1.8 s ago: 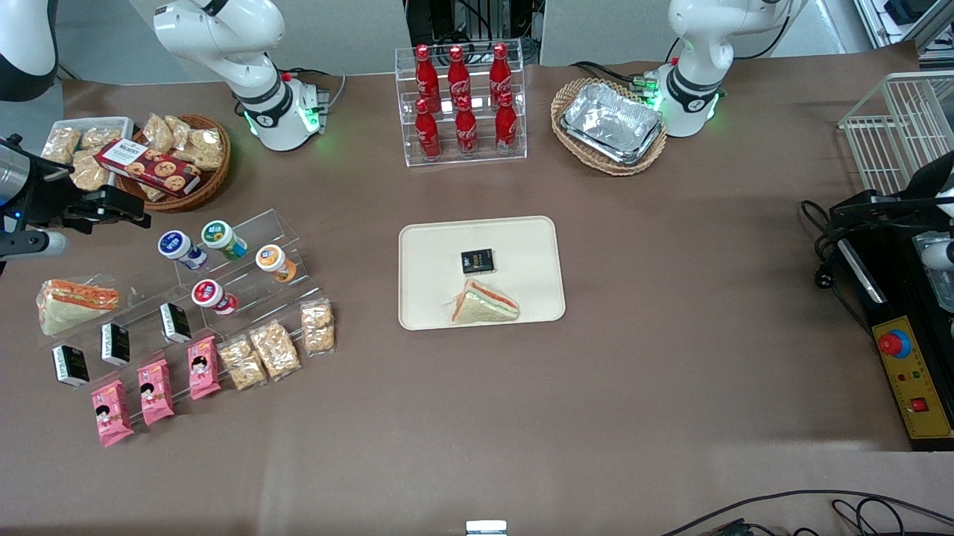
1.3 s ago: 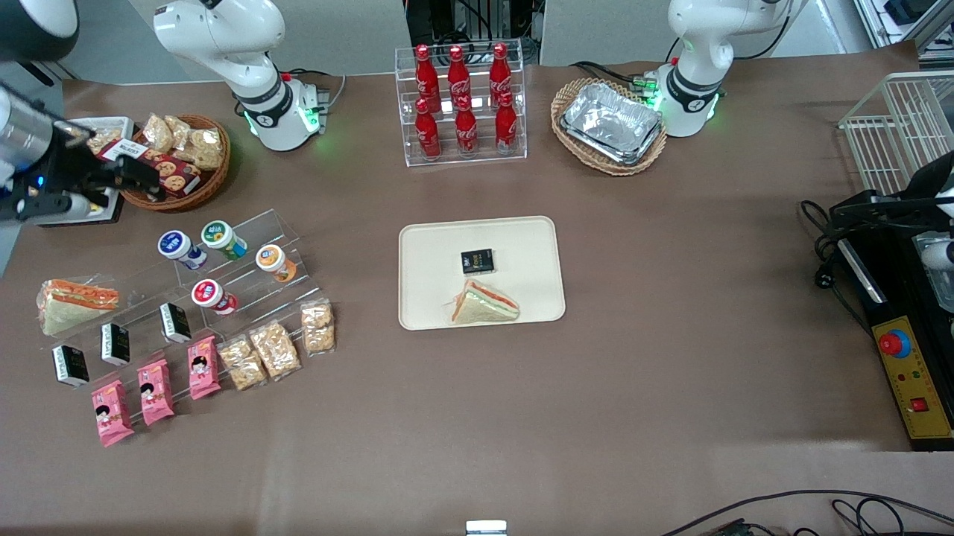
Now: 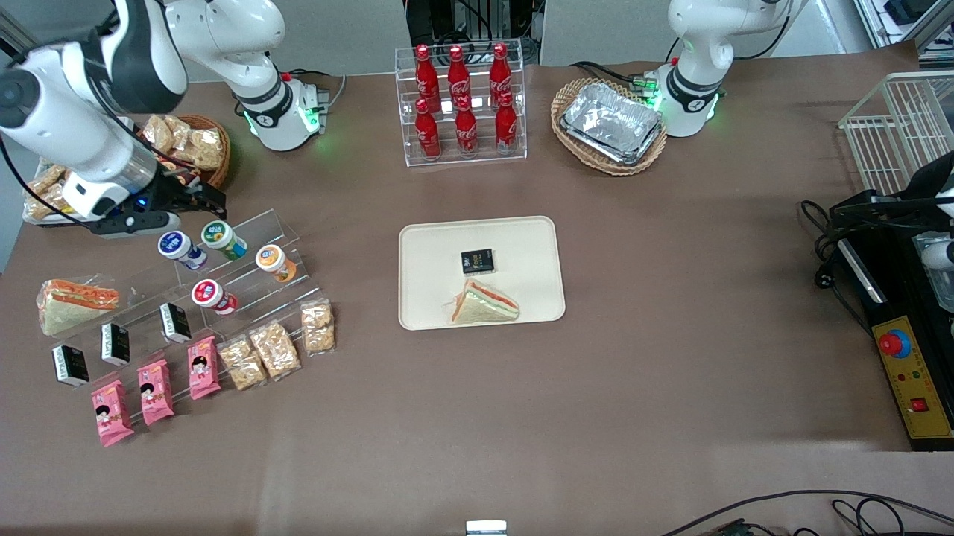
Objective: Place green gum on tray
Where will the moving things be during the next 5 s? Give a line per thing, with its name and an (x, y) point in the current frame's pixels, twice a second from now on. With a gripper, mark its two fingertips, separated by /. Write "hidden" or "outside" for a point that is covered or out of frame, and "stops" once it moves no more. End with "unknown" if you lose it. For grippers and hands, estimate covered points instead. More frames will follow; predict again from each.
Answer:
green gum bottle: (224, 238) (224, 238) (224, 238) (224, 238) (224, 238) (224, 238) (219, 235) (206, 218) (253, 214) (299, 210) (343, 211)
gripper: (180, 223)/(224, 217) (195, 239)/(236, 234) (200, 245)/(241, 240) (201, 244)/(241, 239) (206, 244)/(241, 239) (213, 244)/(238, 241) (211, 242)/(236, 239) (167, 215)/(196, 211) (175, 199)/(207, 195) (278, 186)/(311, 187) (325, 205)/(356, 207)

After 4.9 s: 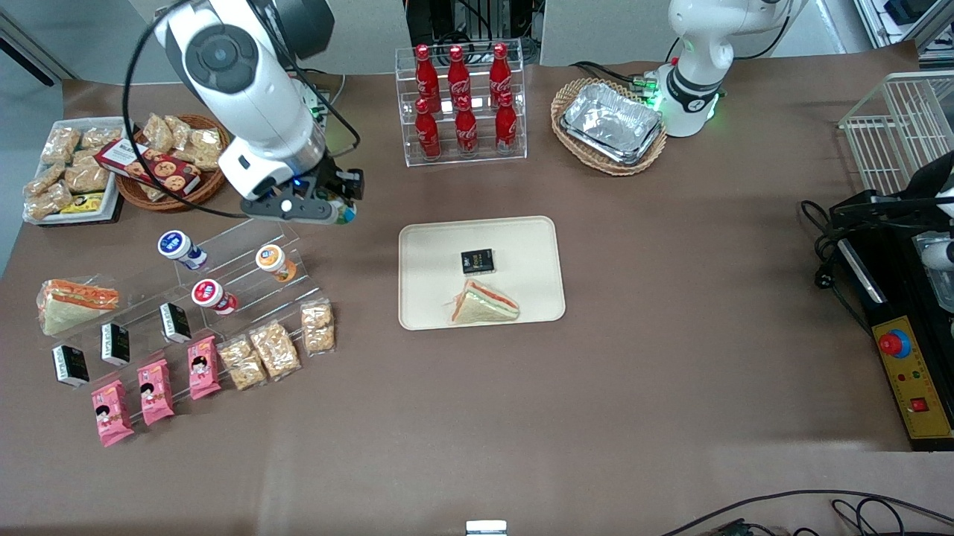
green gum bottle: (338, 207) (376, 236) (402, 254) (417, 259) (426, 259) (426, 257) stops
gripper: (320, 201)/(351, 202) (360, 230)/(388, 232) (387, 250)/(412, 252) (405, 257)/(428, 258) (410, 255)/(434, 256) (414, 256)/(436, 257) (419, 252)/(442, 253) (411, 251)/(448, 253) (404, 255)/(441, 258) (332, 225)/(377, 230) (188, 231)/(239, 233)

